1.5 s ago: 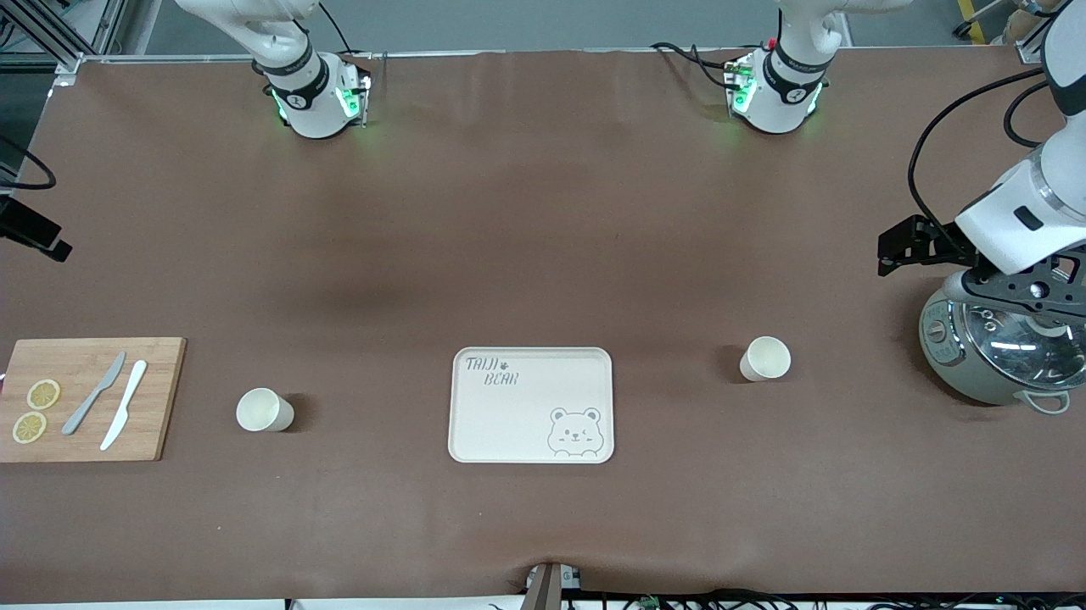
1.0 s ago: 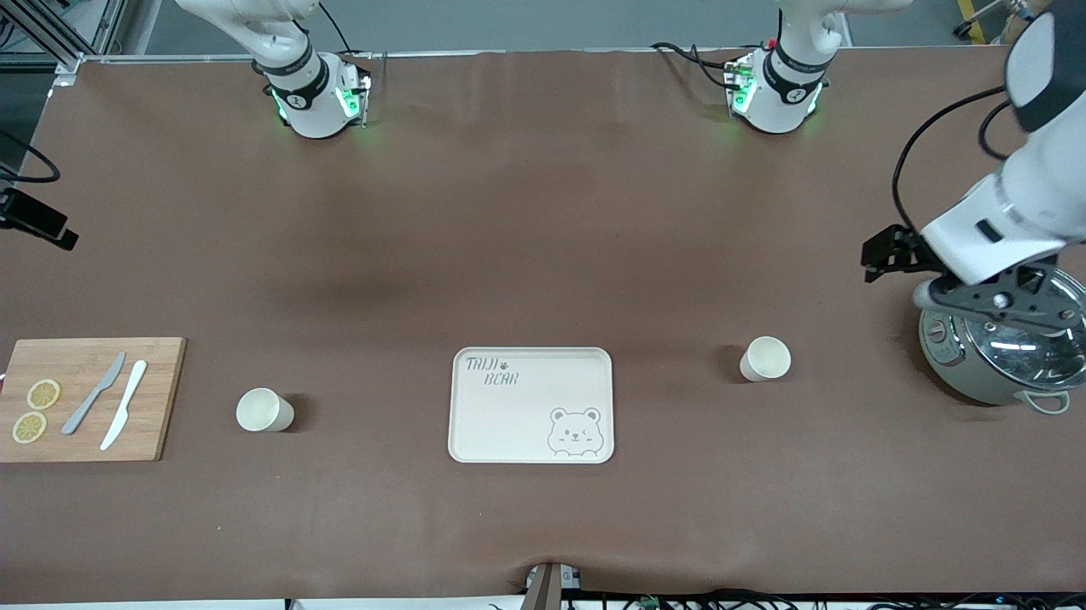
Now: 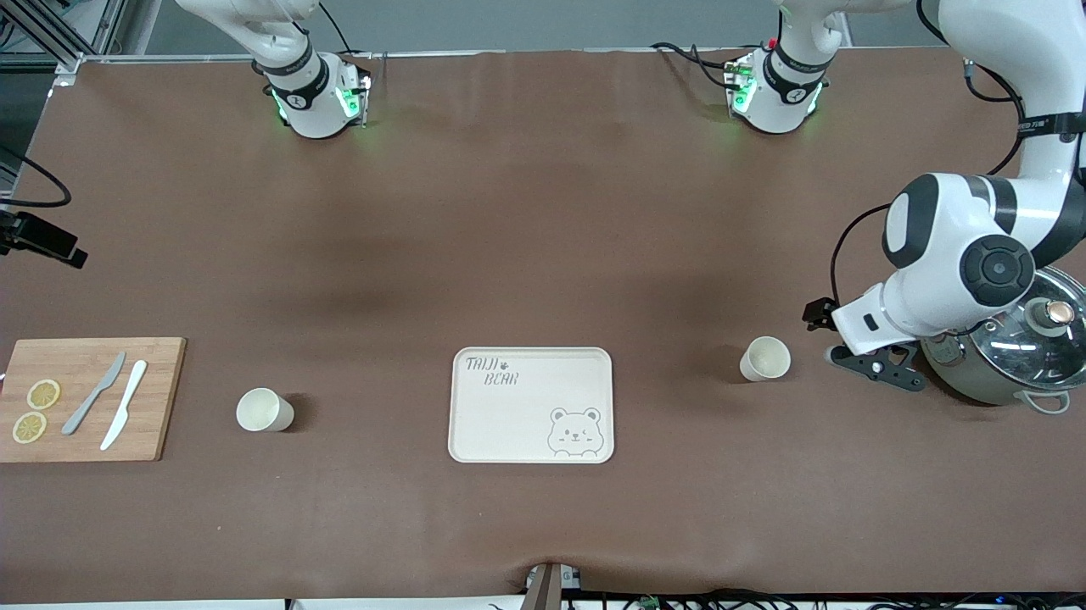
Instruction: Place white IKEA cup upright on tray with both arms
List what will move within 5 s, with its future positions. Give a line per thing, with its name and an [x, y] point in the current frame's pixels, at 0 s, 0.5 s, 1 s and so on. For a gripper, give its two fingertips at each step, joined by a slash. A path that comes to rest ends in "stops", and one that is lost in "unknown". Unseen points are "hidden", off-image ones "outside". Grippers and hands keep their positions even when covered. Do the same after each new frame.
white cup: [765, 359] [765, 359] [765, 359] [765, 359] [764, 359] [764, 359] [762, 360] [737, 370] [672, 373] [618, 378] [576, 380]
robot's left gripper: [811, 326]/[863, 345] [796, 330]/[846, 347] [779, 345]/[826, 362] [773, 355]/[820, 372] [767, 361]/[813, 378] [763, 361]/[807, 376] [773, 368]/[785, 372] [752, 378]/[754, 379] [678, 374]/[680, 374] [631, 381]/[632, 381] [587, 385]/[589, 385]
robot's right gripper: [14, 249]/[82, 262] outside/[66, 267] outside/[65, 269] [29, 288]/[93, 302] [104, 336]/[158, 348] [117, 350]/[171, 361] [143, 381]/[194, 392] [176, 407]/[223, 419] [189, 415]/[236, 423] [209, 414]/[256, 421] [218, 408]/[263, 413]

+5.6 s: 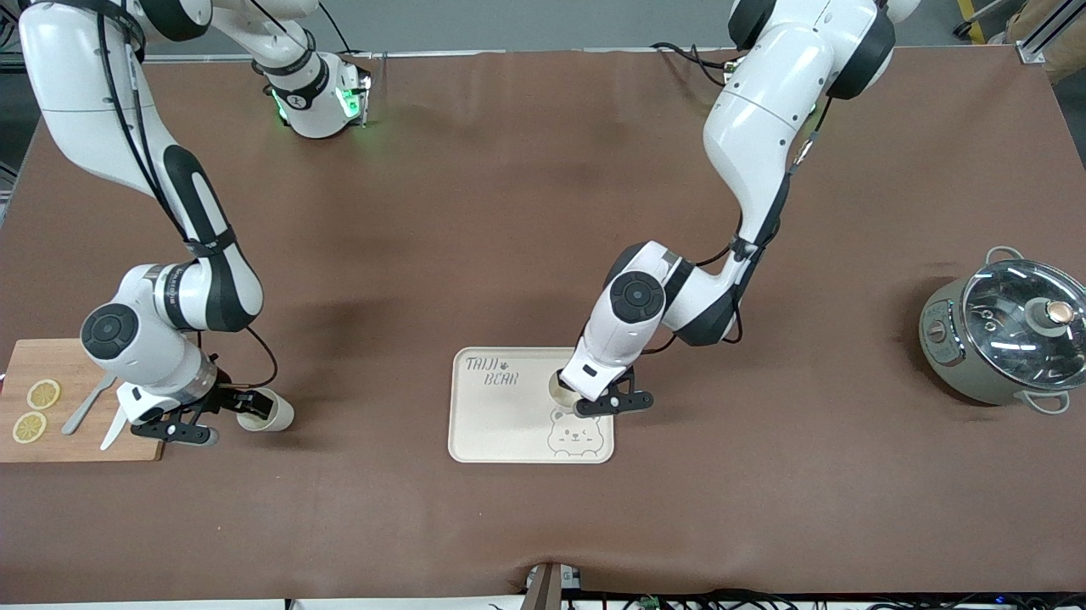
white cup: [265, 410] [265, 410] [264, 410] [259, 416] [253, 410] [328, 415] [409, 413] [439, 413] [462, 410] [483, 405] [492, 405]
robot's left gripper: [582, 391]/[584, 391] [571, 395]/[590, 391] [564, 387]/[612, 376] [627, 390]/[680, 381] [739, 402]/[794, 404] [804, 405]/[863, 411] [890, 316]/[958, 324] [884, 299]/[952, 309] [877, 297]/[946, 308] [858, 294]/[927, 308] [838, 292]/[907, 307]
robot's right gripper: [219, 408]/[264, 414] [220, 411]/[261, 417] [236, 415]/[251, 416] [241, 417]/[243, 417] [225, 404]/[227, 404] [302, 406]/[304, 407] [404, 401]/[406, 402] [424, 406]/[426, 407] [445, 403]/[446, 404] [473, 397]/[475, 398] [477, 400]/[478, 400]

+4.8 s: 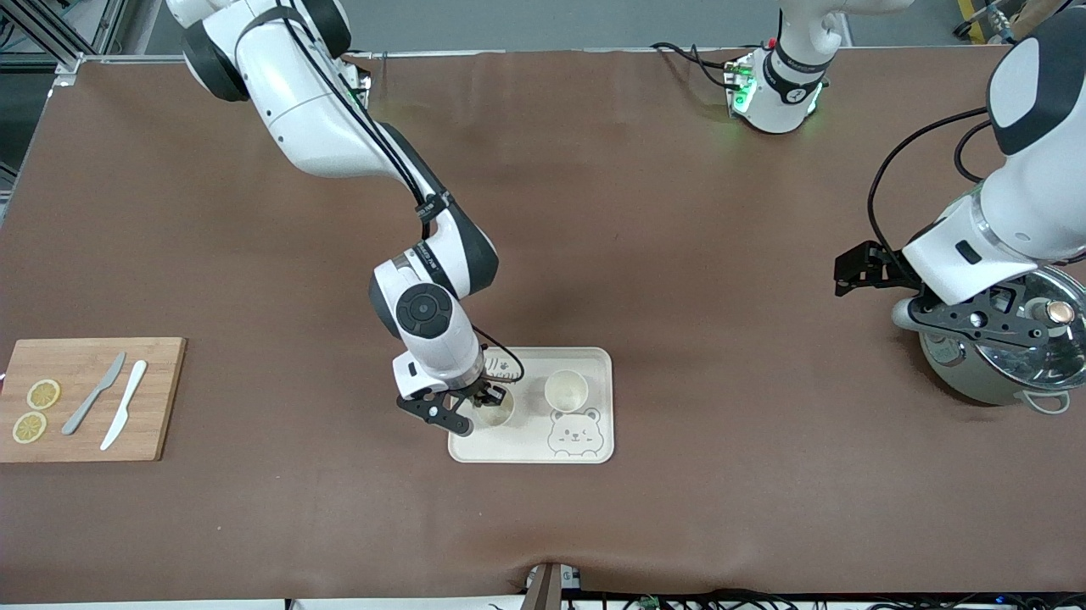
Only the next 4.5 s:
robot's left gripper: [839, 291]/[908, 306] [838, 294]/[906, 310] [839, 300]/[909, 315] [838, 301]/[908, 317] [833, 299]/[903, 314] [830, 264]/[899, 280] stops
robot's right gripper: [478, 399]/[479, 400] [473, 399]/[481, 402] [438, 388]/[477, 405] [305, 320]/[362, 341] [49, 224]/[115, 233] [28, 227]/[96, 234] outside/[68, 233] outside/[66, 235] [3, 241]/[77, 247] [13, 246]/[86, 251]

